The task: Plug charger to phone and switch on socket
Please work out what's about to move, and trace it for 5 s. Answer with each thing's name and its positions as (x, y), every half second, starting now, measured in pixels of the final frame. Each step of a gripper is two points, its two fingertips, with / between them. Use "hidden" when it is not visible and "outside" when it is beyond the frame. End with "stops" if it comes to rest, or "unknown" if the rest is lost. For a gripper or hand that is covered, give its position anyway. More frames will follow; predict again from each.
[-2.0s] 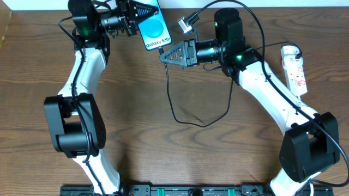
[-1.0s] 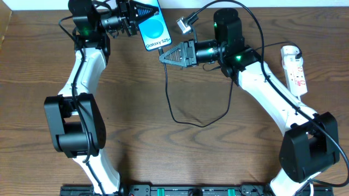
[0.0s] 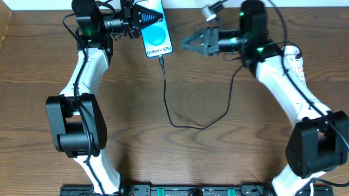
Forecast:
blue-screen smartphone: (154, 28) (162, 48) (165, 54) (165, 69) (162, 86) (159, 89) stops
black charger cable: (227, 112) (232, 113) (238, 117) (242, 123) (244, 128) (245, 126) stops
robot's left gripper: (162, 18)/(162, 17) (169, 41)/(169, 40) (170, 45)/(170, 45) (167, 64)/(167, 64) (164, 83)/(165, 83) (164, 84)/(165, 84) (163, 85)/(166, 84) (159, 85)/(166, 82) (149, 84)/(158, 82) (145, 84)/(155, 82) (122, 58)/(143, 56)
robot's right gripper: (184, 43)/(185, 45) (201, 52)/(208, 56) (215, 60)/(226, 63) (216, 63)/(229, 65) (217, 65)/(230, 68) (218, 66)/(231, 69) (215, 68)/(228, 70) (215, 69)/(228, 71) (215, 69)/(228, 71) (215, 70)/(229, 72) (232, 65)/(240, 66)

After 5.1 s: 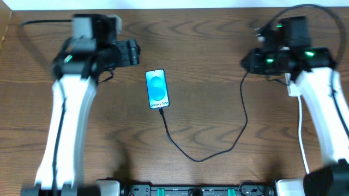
robot's left gripper: (114, 49)/(138, 47) (101, 52)/(130, 52) stops
robot's right gripper: (246, 62)/(250, 63) (308, 61)/(308, 61) (330, 62)/(330, 62) (317, 66)/(317, 66) (310, 66)/(310, 66) (304, 66)/(304, 66) (303, 67)/(303, 67) (301, 67)/(301, 67) (301, 68)/(301, 68) (300, 68)/(300, 68) (302, 65)/(302, 65)

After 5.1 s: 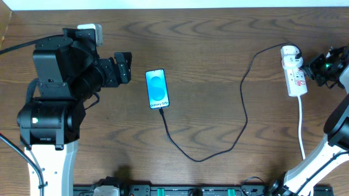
robot's right gripper: (302, 65)/(302, 65) (322, 60)/(322, 61) (297, 45)/(300, 46) (223, 74)/(248, 68) (221, 77)/(248, 70) (236, 58)/(267, 51) (260, 70)/(294, 65) (258, 101)/(291, 95) (255, 111)/(286, 104) (264, 109)/(296, 108) (265, 109)/(297, 108)

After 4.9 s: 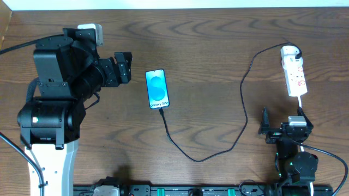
robot's left gripper: (101, 53)/(131, 53) (101, 53)/(131, 53) (101, 58)/(131, 58) (94, 76)/(123, 74) (97, 96)/(125, 95) (99, 102)/(127, 103) (100, 104)/(128, 106) (102, 106)/(130, 108) (103, 109)/(129, 110) stops

